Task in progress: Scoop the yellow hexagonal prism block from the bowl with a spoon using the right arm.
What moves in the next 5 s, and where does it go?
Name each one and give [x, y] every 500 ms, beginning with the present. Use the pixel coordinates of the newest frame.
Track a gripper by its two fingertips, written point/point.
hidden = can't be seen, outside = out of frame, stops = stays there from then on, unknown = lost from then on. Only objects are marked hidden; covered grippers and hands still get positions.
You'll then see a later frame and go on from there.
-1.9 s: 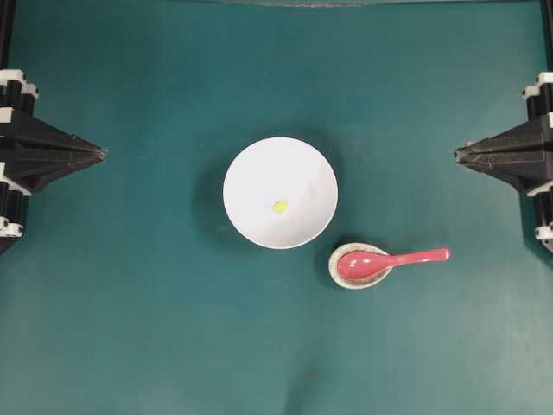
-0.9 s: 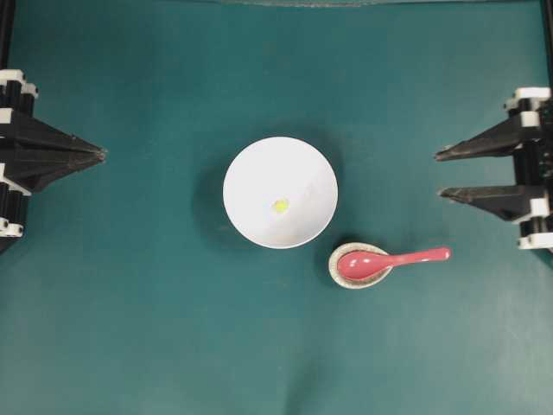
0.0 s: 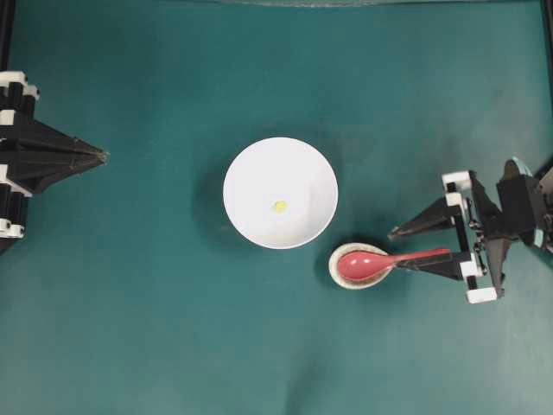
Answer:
red spoon: [389, 263] [389, 263] [389, 263] [388, 265] [386, 262] [381, 244] [359, 206] [335, 183] [325, 183] [326, 189] [323, 193]
right gripper: [389, 235]/[395, 265] [401, 248]/[404, 275] [400, 249]/[404, 275] [400, 253]/[402, 267] [398, 250]/[400, 265] [395, 233]/[397, 247] [378, 194]/[376, 207] [353, 172]/[350, 184] [339, 173]/[337, 184] [339, 179]/[337, 189] [336, 182]/[334, 192]

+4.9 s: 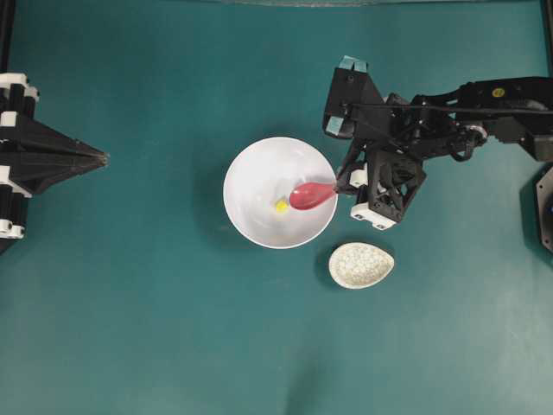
red spoon: [324, 191] [321, 198] [314, 202] [296, 199] [281, 193] [268, 186] [269, 173] [301, 170] [337, 169] [344, 168] [331, 170]
yellow hexagonal block: [281, 207] [281, 207] [276, 203] [261, 192] [263, 186] [274, 191] stops
right gripper: [336, 181]/[334, 190] [334, 188]/[332, 197] [327, 193]/[325, 202] [311, 192]/[309, 201] [296, 186]/[294, 195] [283, 177]/[280, 187] [287, 163]/[285, 175] [323, 159]/[320, 172] [362, 157]/[359, 172] [368, 157]/[365, 171] [352, 160]/[350, 172]

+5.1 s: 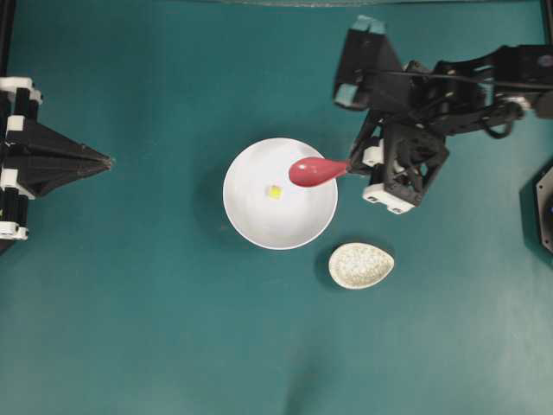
red spoon: [330, 169] [328, 173] [327, 184] [320, 188] [306, 187] [284, 187] [273, 179] [273, 170] [275, 169] [286, 179] [316, 208]
yellow hexagonal block: [275, 192] [275, 192] [275, 192] [275, 192] [267, 192] [245, 194] hidden hidden [270, 200] stops
right gripper: [349, 161]/[347, 171] [341, 165]/[339, 174] [339, 176]/[338, 185] [333, 181]/[331, 189] [317, 180]/[315, 189] [295, 179]/[294, 189] [287, 172]/[285, 182] [289, 163]/[287, 173] [292, 161]/[289, 172] [304, 171]/[302, 182] [338, 197]/[335, 210]

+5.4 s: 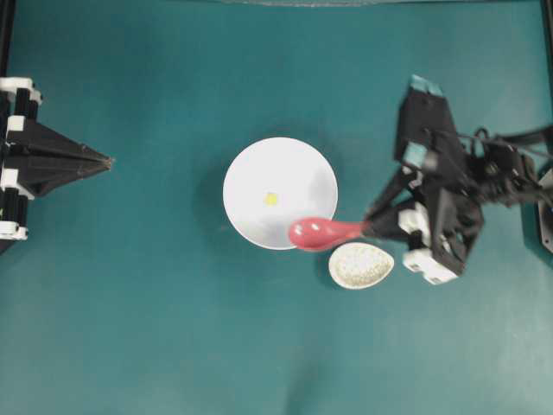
red spoon: [341, 232] [382, 268] [392, 265] [391, 265] [372, 262] [387, 263] stops
right gripper: [365, 219]/[362, 233] [403, 257]/[401, 270] [411, 256]/[410, 268] [410, 256]/[407, 268] [407, 246]/[404, 271] [392, 246]/[398, 272] [407, 222]/[410, 248] [399, 237]/[404, 264] [398, 247]/[401, 274] [397, 249]/[400, 275] [397, 253]/[398, 269]

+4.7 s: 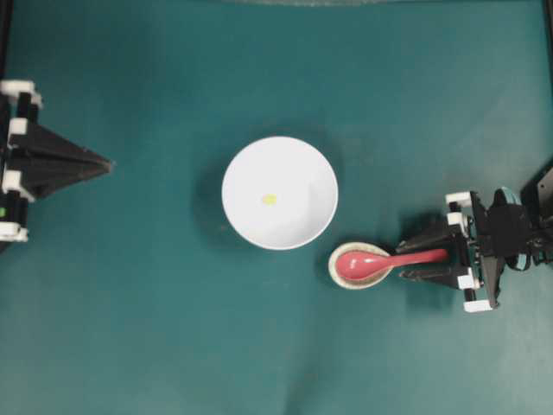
red spoon: [386, 263] [388, 262] [388, 247] [382, 218] [372, 189] [350, 179] [333, 184] [326, 185] [320, 187] [311, 190] [300, 192]
right gripper: [397, 250]/[399, 275] [398, 251]/[400, 267] [400, 237]/[402, 252] [399, 208]/[399, 223] [390, 177]/[388, 192] [367, 166]/[365, 180] [345, 172]/[345, 184] [338, 174]/[337, 186] [330, 176]/[330, 188] [322, 181]/[322, 192] [312, 183]/[311, 195]

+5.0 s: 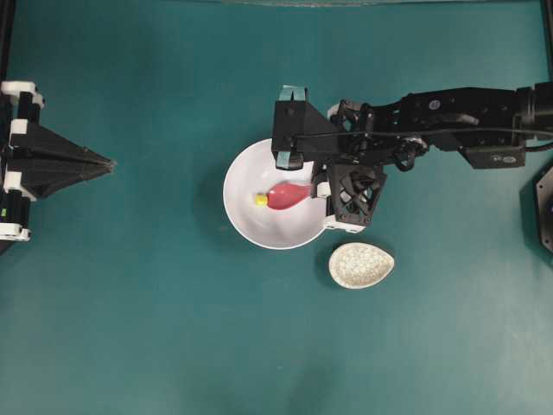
red spoon: [300, 192] [289, 193] [281, 193] [276, 191] [275, 190] [274, 186] [273, 178] [277, 173] [291, 168] [306, 164] [318, 161]
yellow hexagonal block: [261, 200] [251, 198] [243, 197] [242, 195] [243, 193] [241, 189] [239, 180] [242, 173] [255, 168] [270, 162] [282, 158]
right gripper: [312, 183]/[311, 195] [299, 183]/[297, 196] [291, 181]/[289, 195] [286, 180]/[285, 193] [285, 179]/[283, 192] [283, 176]/[282, 189] [283, 168]/[282, 182] [290, 164]/[288, 178] [305, 160]/[304, 174] [322, 156]/[321, 171] [334, 153]/[334, 169]

